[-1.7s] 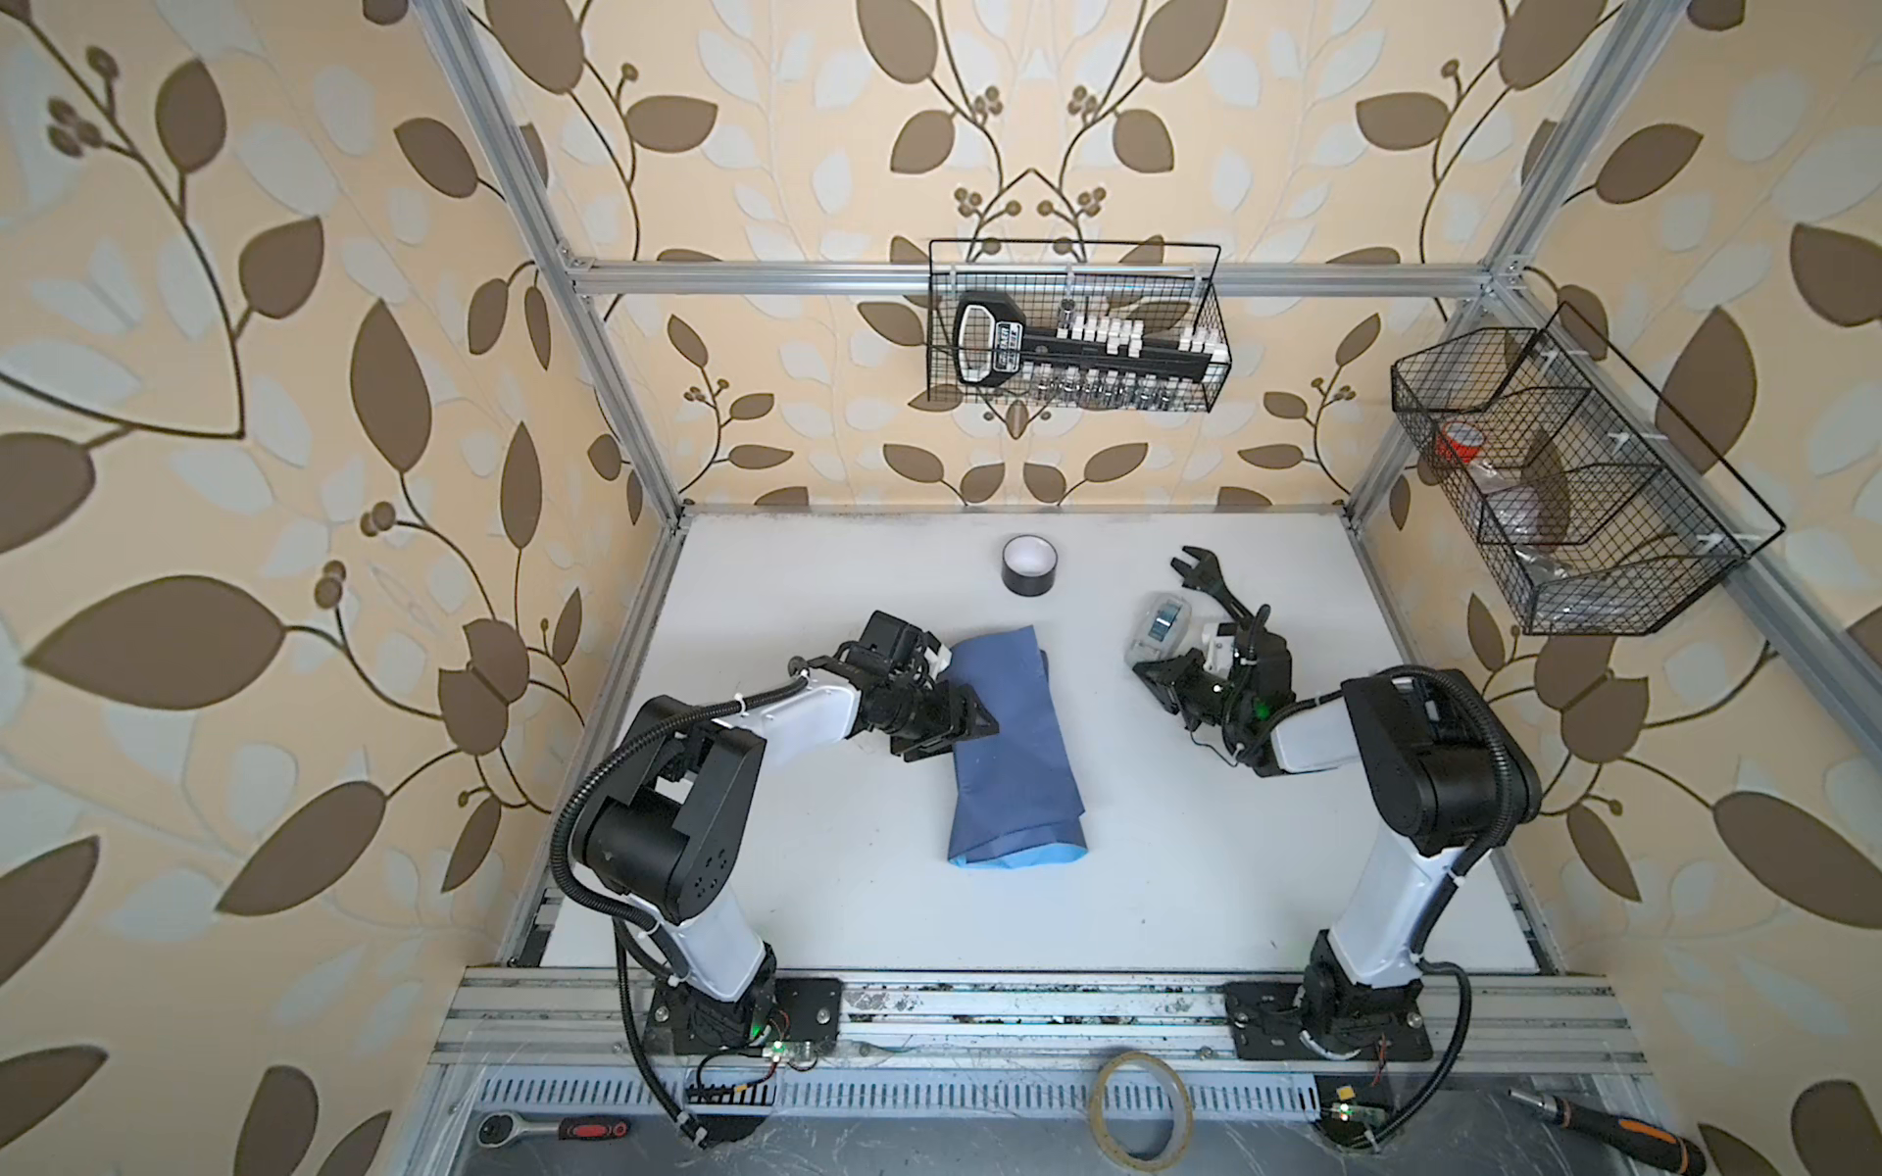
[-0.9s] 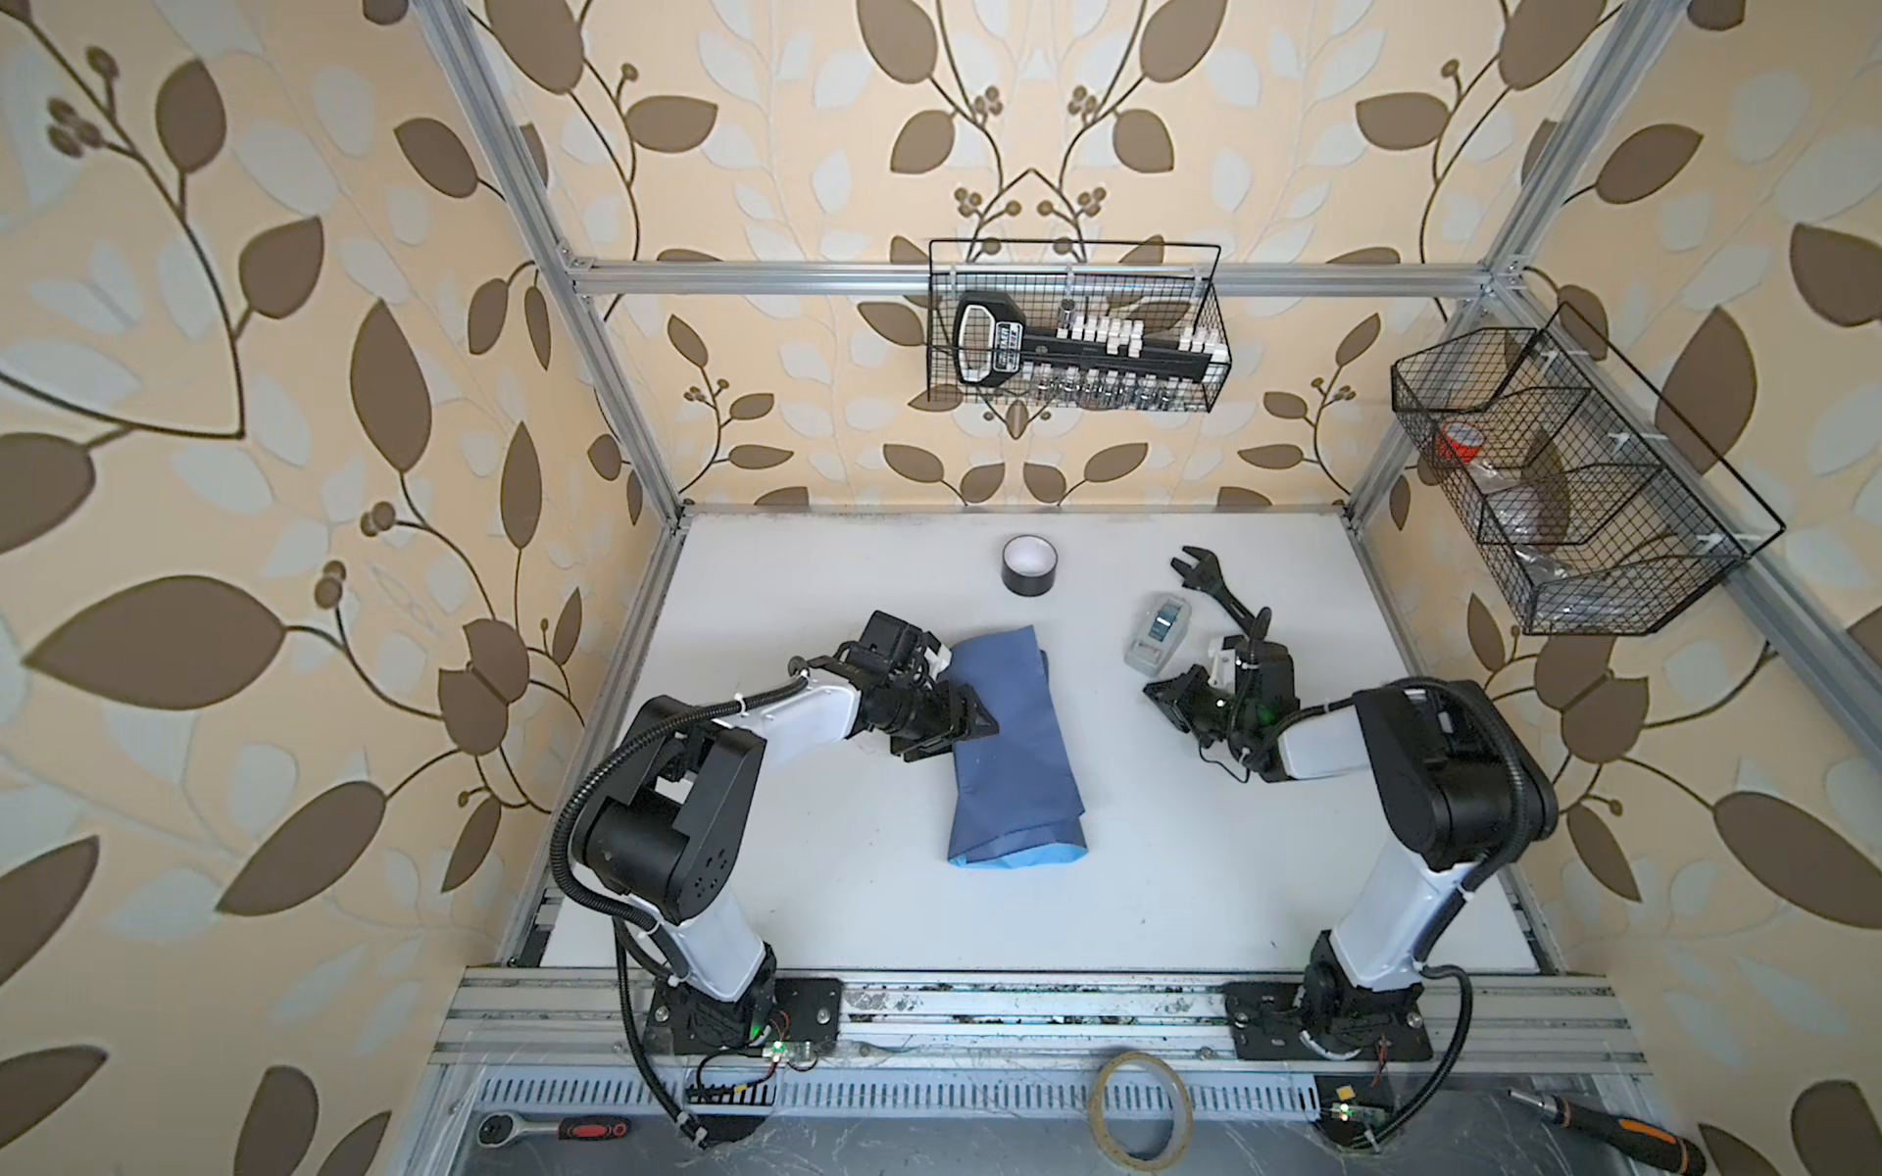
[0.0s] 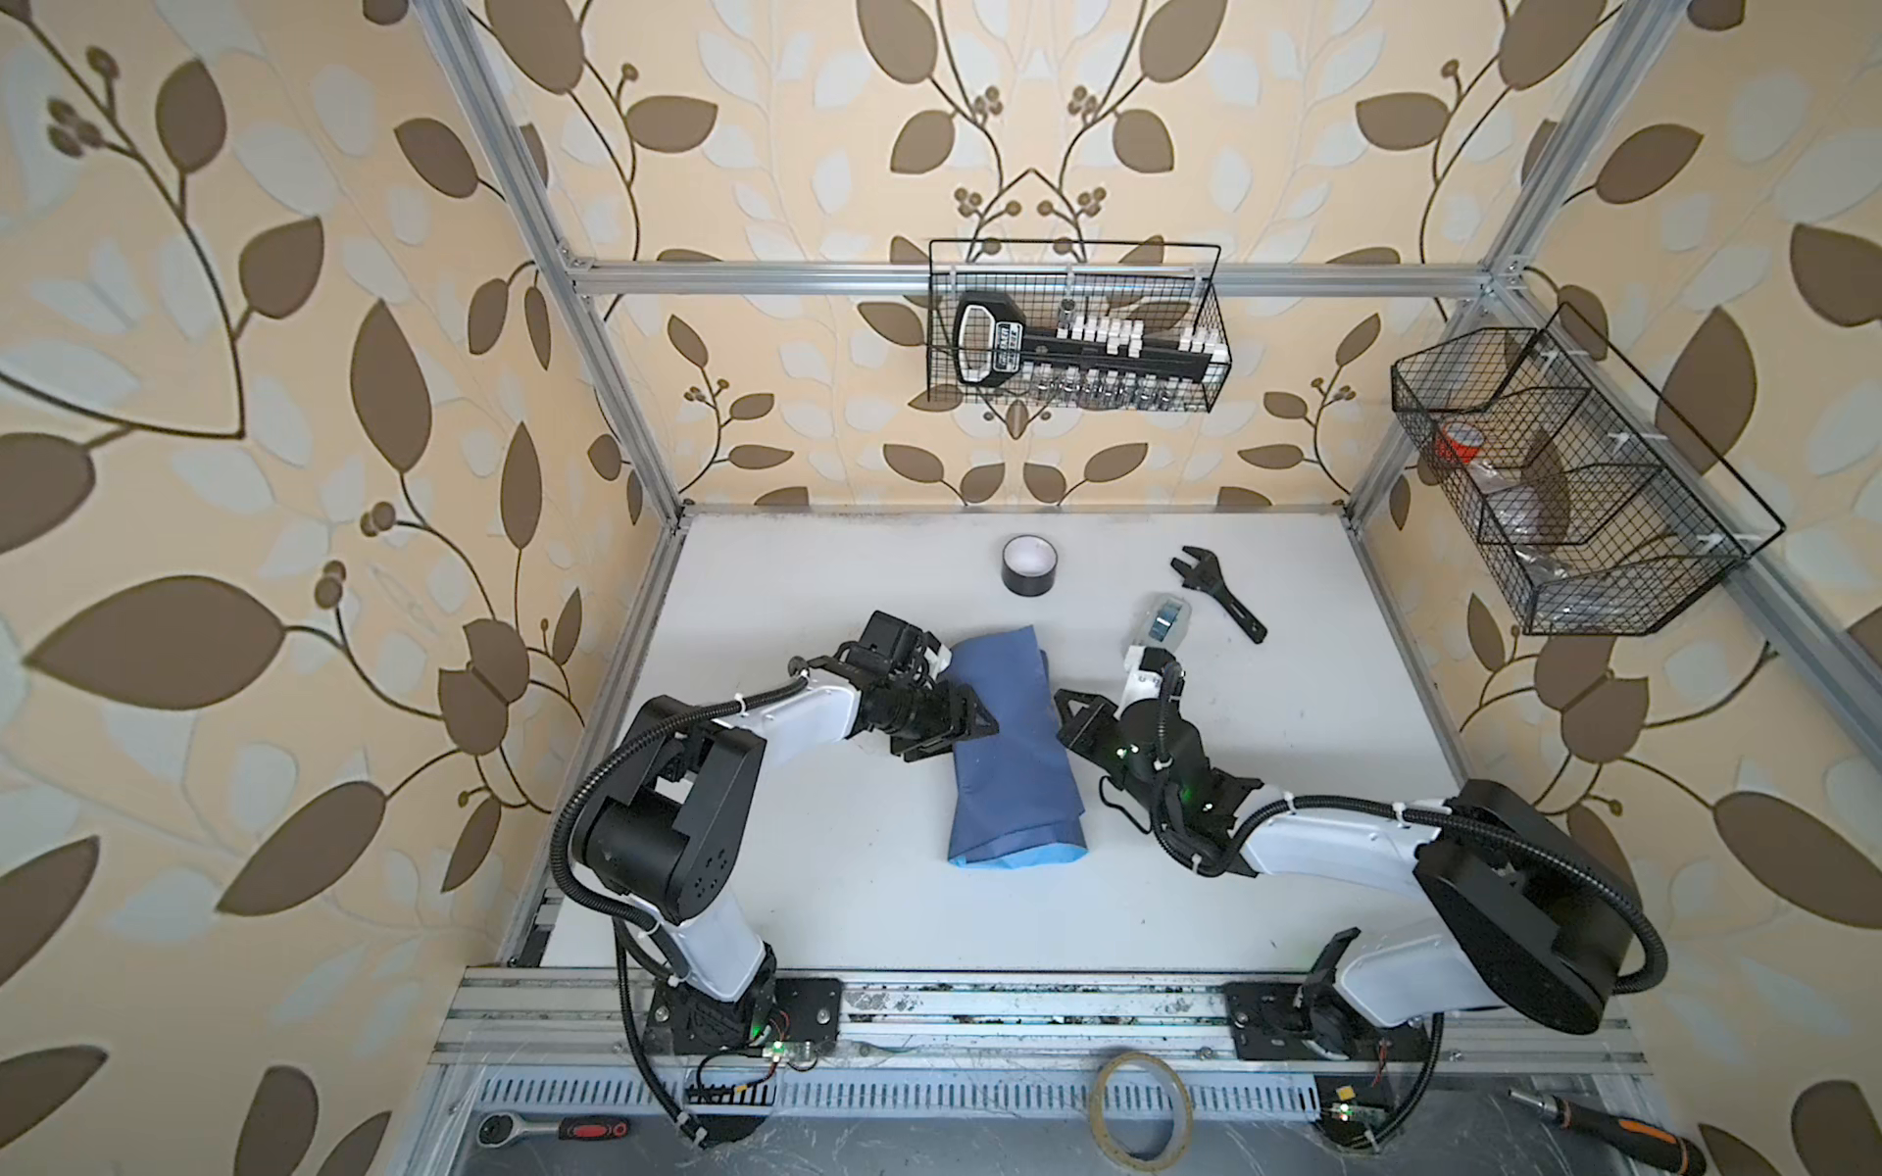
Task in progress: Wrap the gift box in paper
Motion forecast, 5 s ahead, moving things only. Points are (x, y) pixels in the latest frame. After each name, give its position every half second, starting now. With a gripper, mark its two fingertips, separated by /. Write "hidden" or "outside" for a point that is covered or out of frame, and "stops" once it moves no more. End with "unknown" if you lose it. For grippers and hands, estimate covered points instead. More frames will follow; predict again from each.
right gripper: (1059, 691)/(1056, 700) (1054, 698)/(1048, 734) (1053, 702)/(1046, 743) (1053, 704)/(1045, 746) (1053, 706)/(1044, 747) (1057, 703)/(1050, 747) (1069, 700)/(1070, 746) (1077, 683)/(1085, 722) (1052, 696)/(1059, 721) (1032, 709)/(1038, 723) (1030, 710)/(1036, 723)

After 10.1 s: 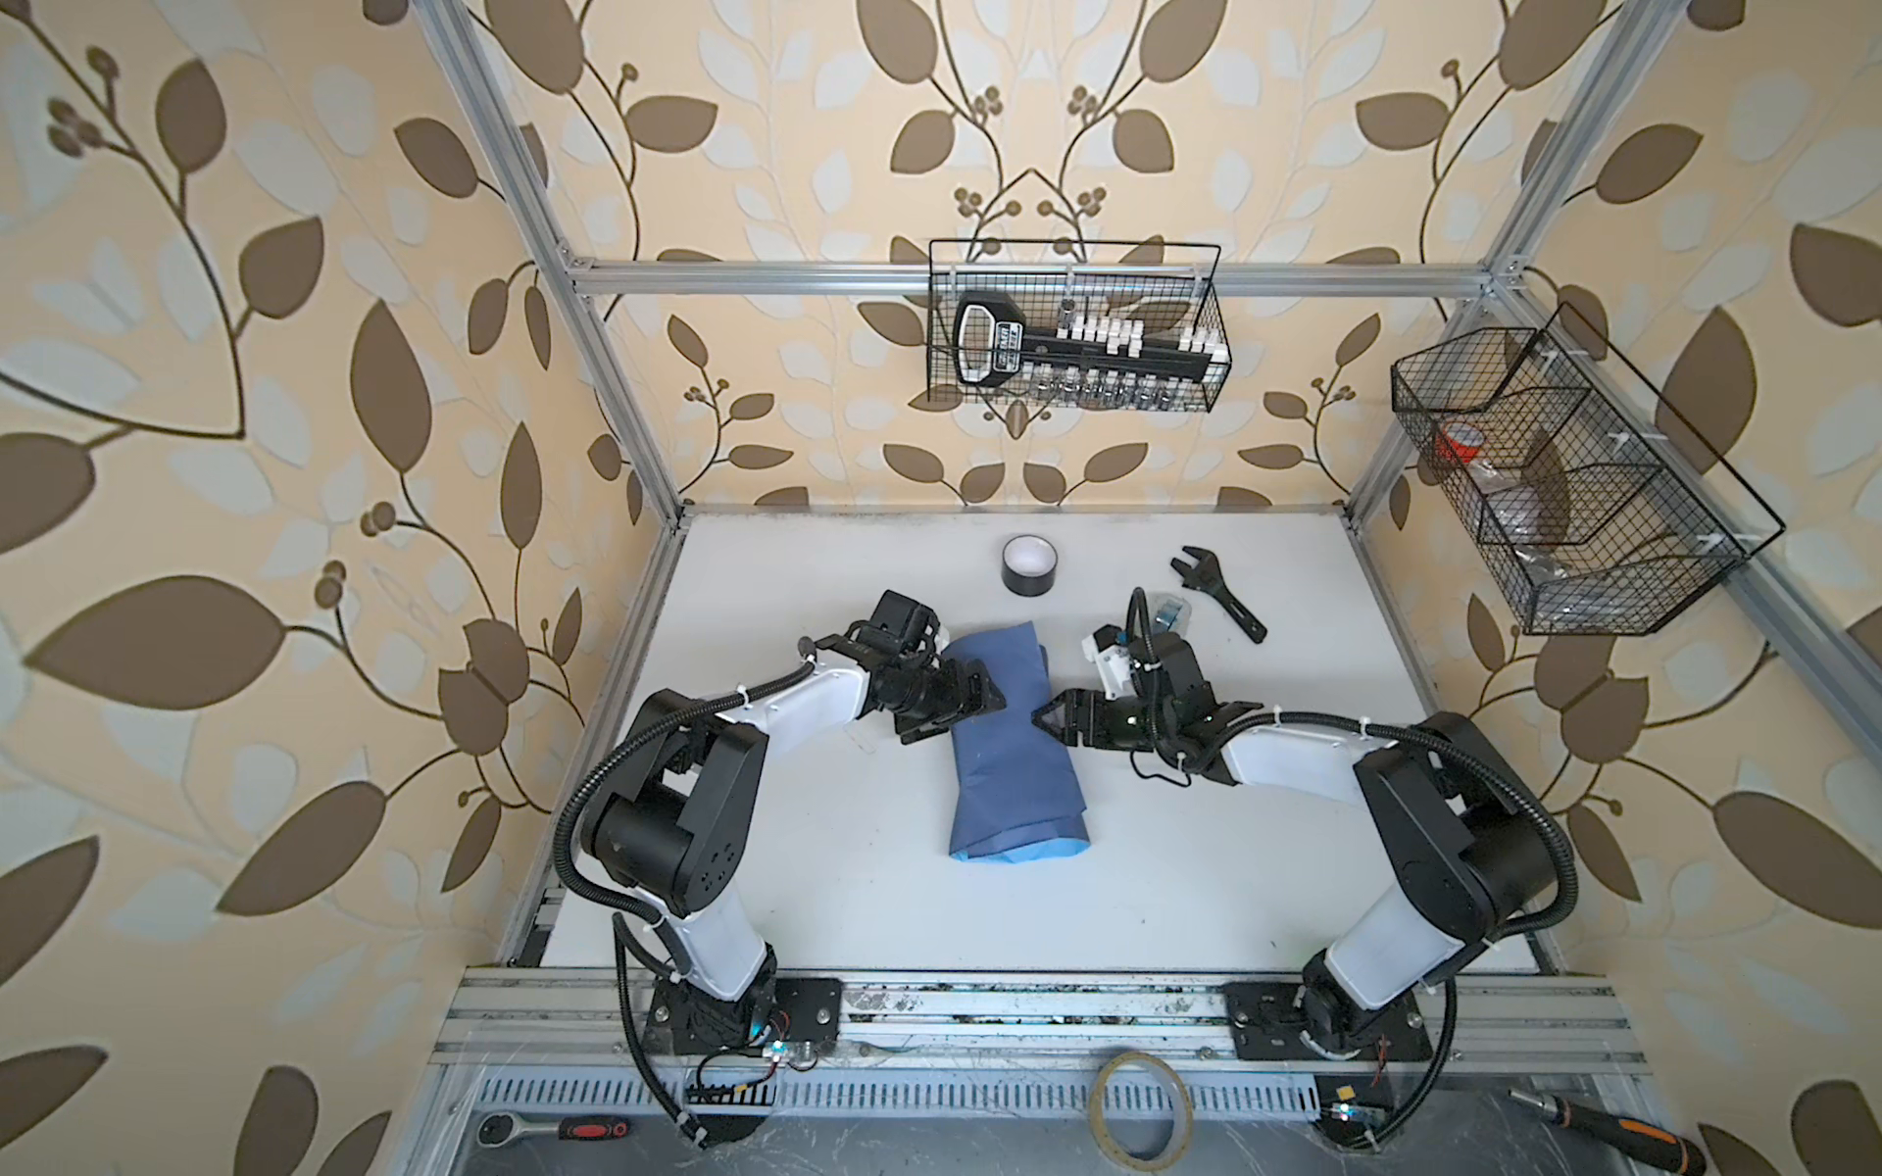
left gripper: (1003, 700)/(1000, 709) (1000, 703)/(994, 711) (1026, 709)/(1020, 717) (1020, 776)/(1014, 787) (1013, 803)/(1007, 814) (1002, 800)/(996, 814) stops
right gripper: (1032, 714)/(1035, 723) (1038, 735)/(1041, 744) (1053, 747)/(1056, 756) (1057, 791)/(1060, 802) (1059, 806)/(1062, 818) (1066, 799)/(1071, 815) stops

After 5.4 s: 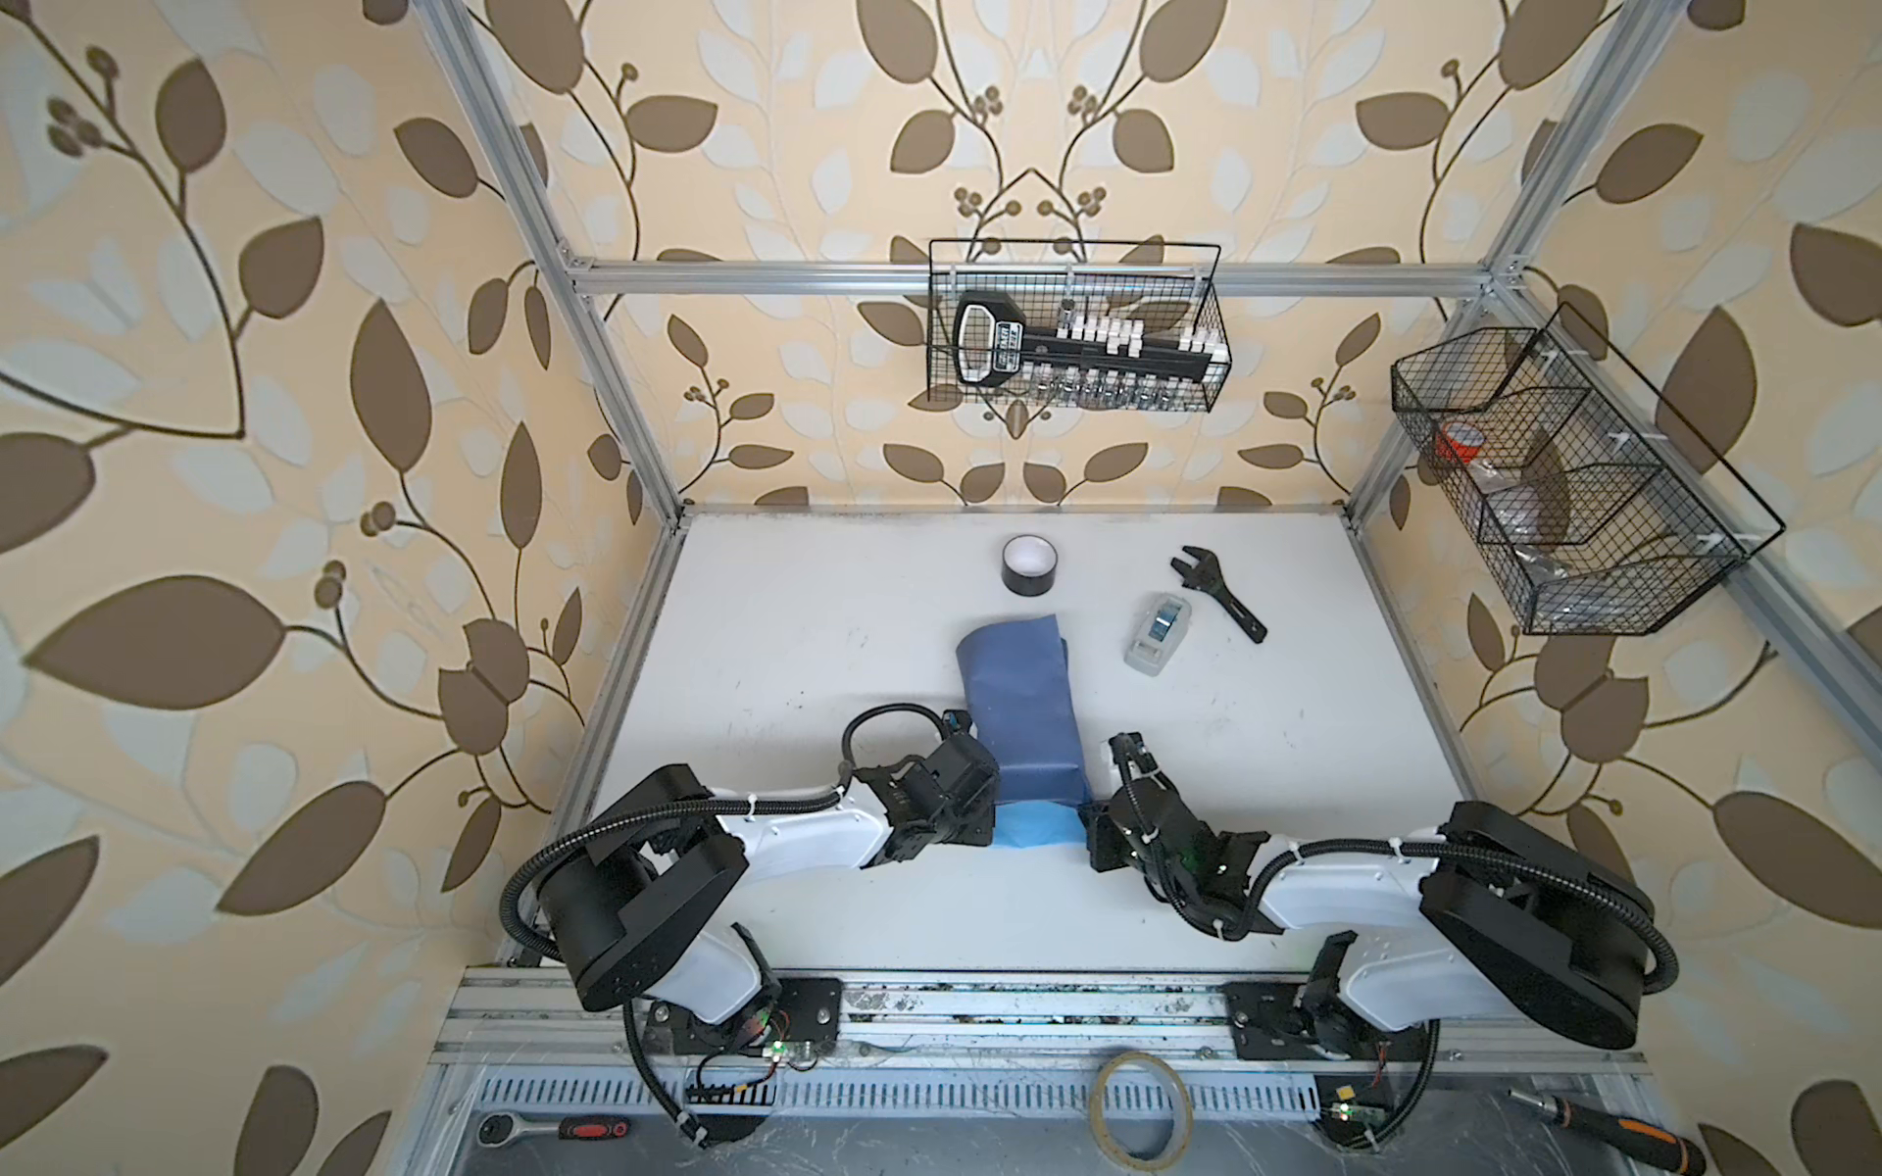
left gripper: (994, 803)/(991, 817) (991, 803)/(988, 817) (994, 803)/(991, 817) (992, 803)/(989, 817) (989, 808)/(986, 823) (990, 810)/(987, 824) (994, 802)/(991, 817) (1000, 779)/(997, 794) (1026, 759)/(1020, 770) (1023, 777)/(1015, 789) (1020, 788)/(1011, 800)
right gripper: (1079, 806)/(1085, 823) (1079, 803)/(1082, 820) (1072, 802)/(1077, 817) (1079, 798)/(1083, 815) (1077, 802)/(1082, 818) (1077, 804)/(1083, 820) (1074, 800)/(1080, 815) (1101, 783)/(1107, 798) stops

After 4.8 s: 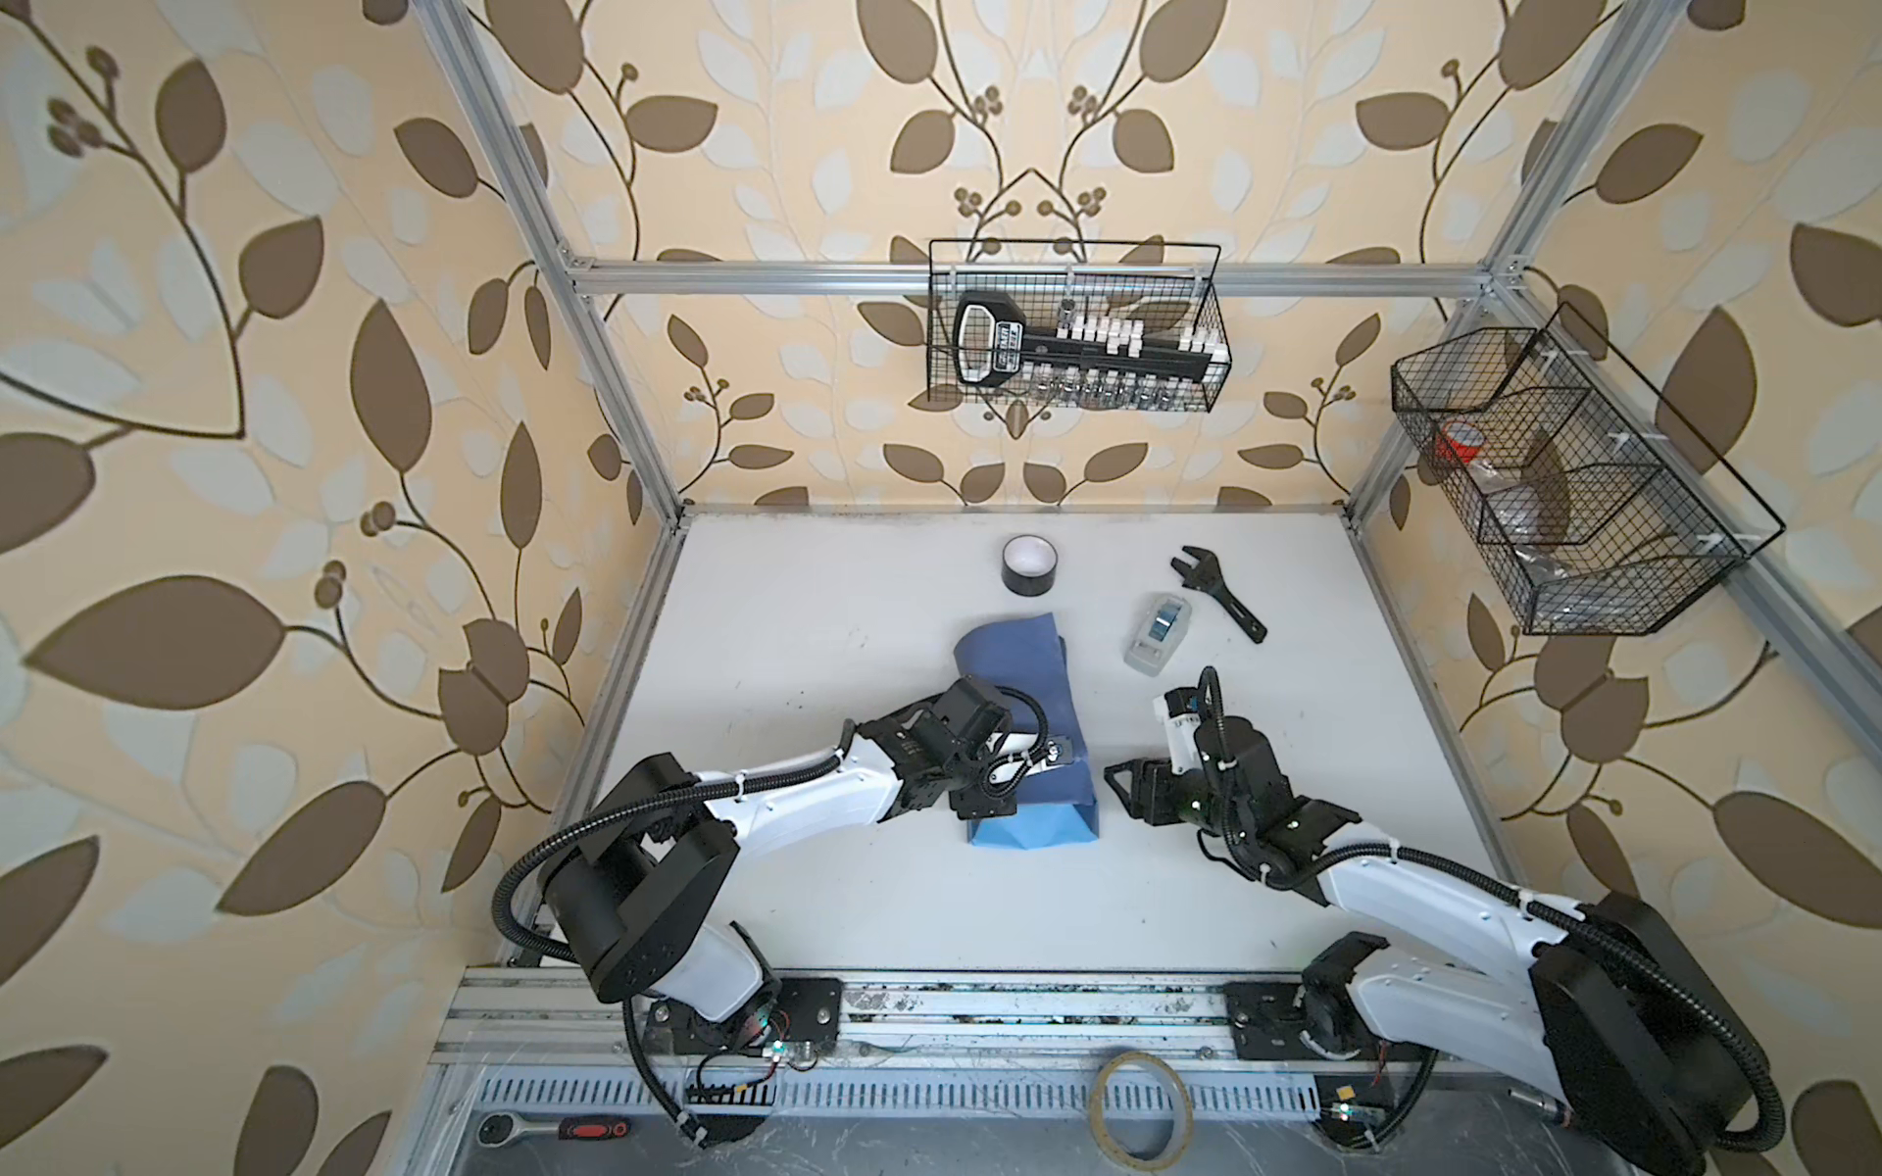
right gripper: (1103, 767)/(1112, 782) (1098, 775)/(1105, 788) (1092, 783)/(1098, 795) (1077, 785)/(1083, 799) (1069, 784)/(1075, 796) (1061, 782)/(1066, 794) (1059, 780)/(1064, 794) (1057, 776)/(1063, 790) stops

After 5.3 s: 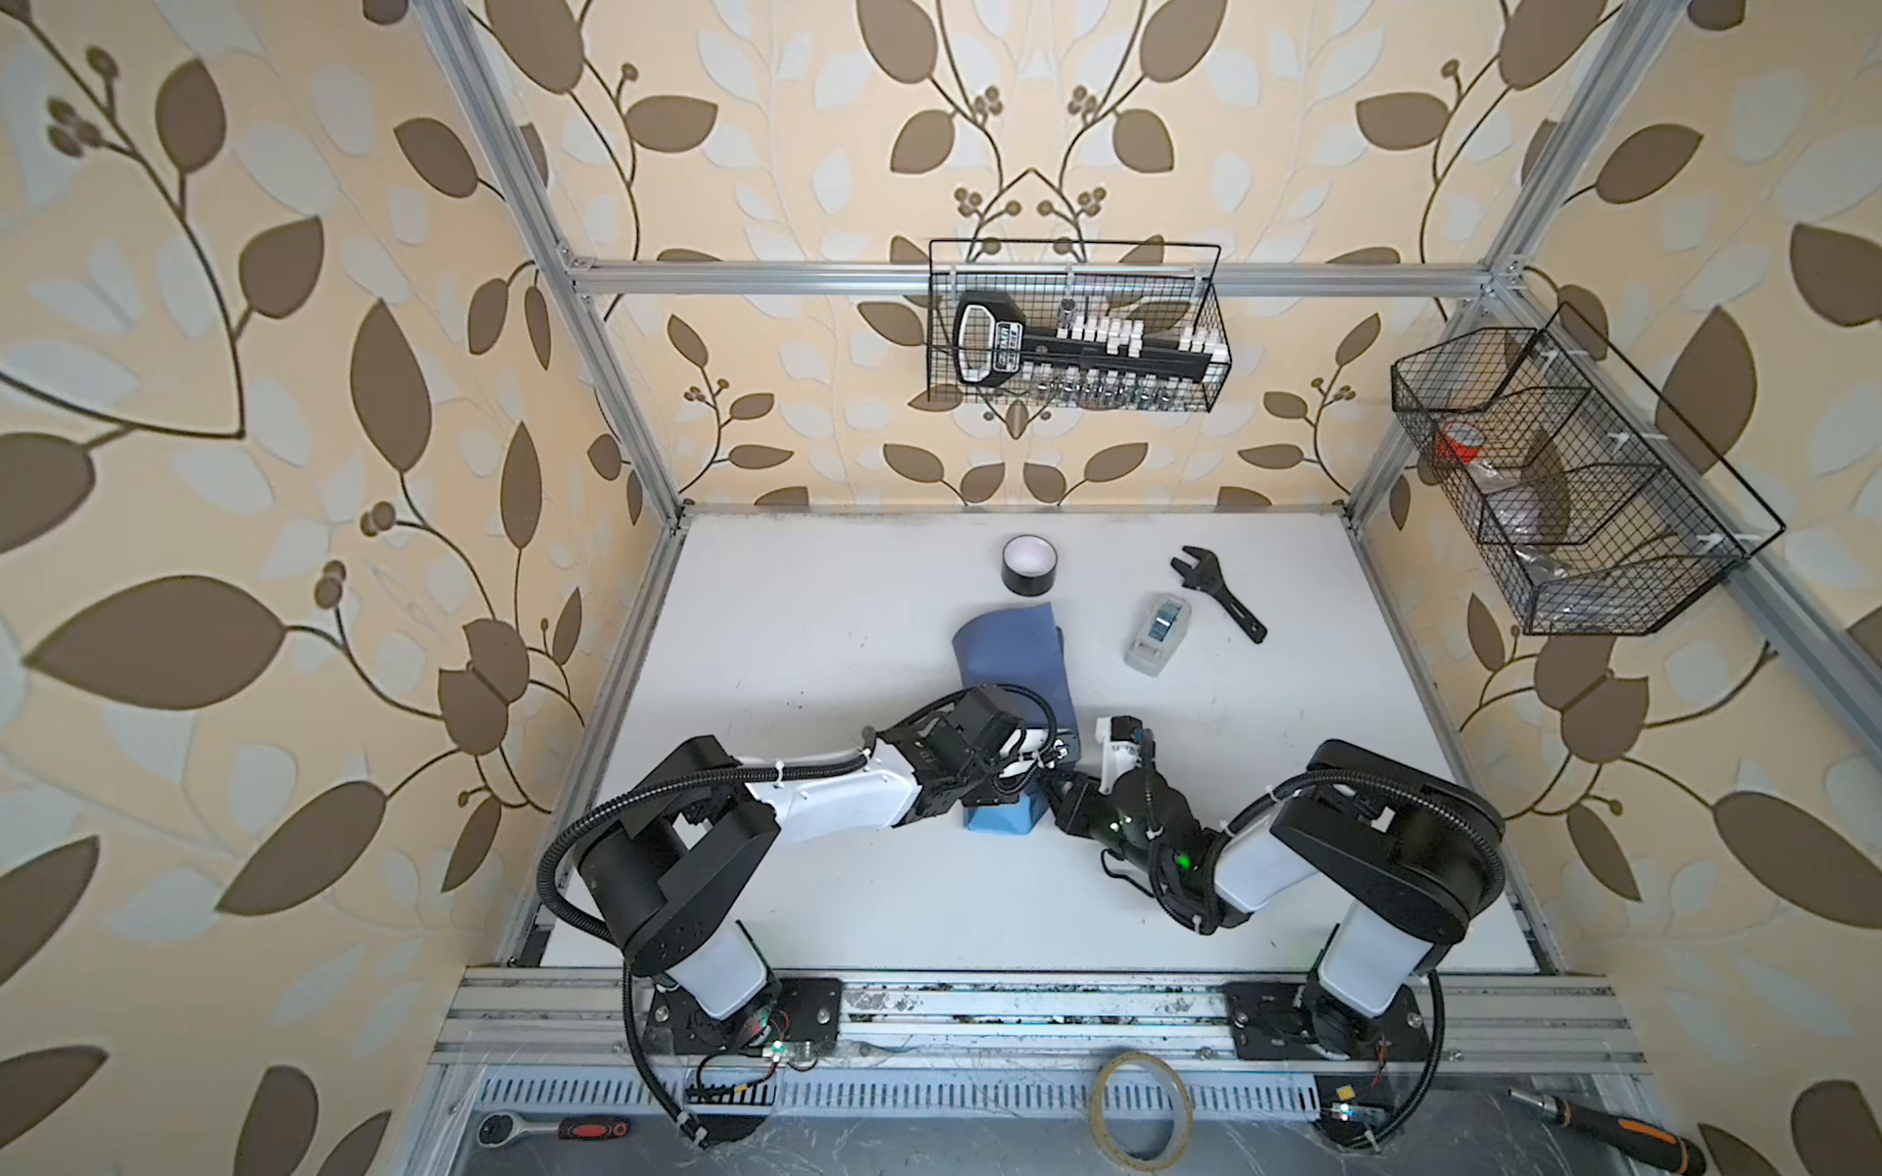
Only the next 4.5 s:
right gripper: (1047, 773)/(1050, 788) (1041, 776)/(1044, 791) (1038, 773)/(1041, 788) (1034, 778)/(1037, 792) (1026, 788)/(1030, 800) (1016, 799)/(1021, 810) (1020, 794)/(1026, 806) (1025, 789)/(1031, 801) (1024, 790)/(1030, 802) (1015, 803)/(1020, 814)

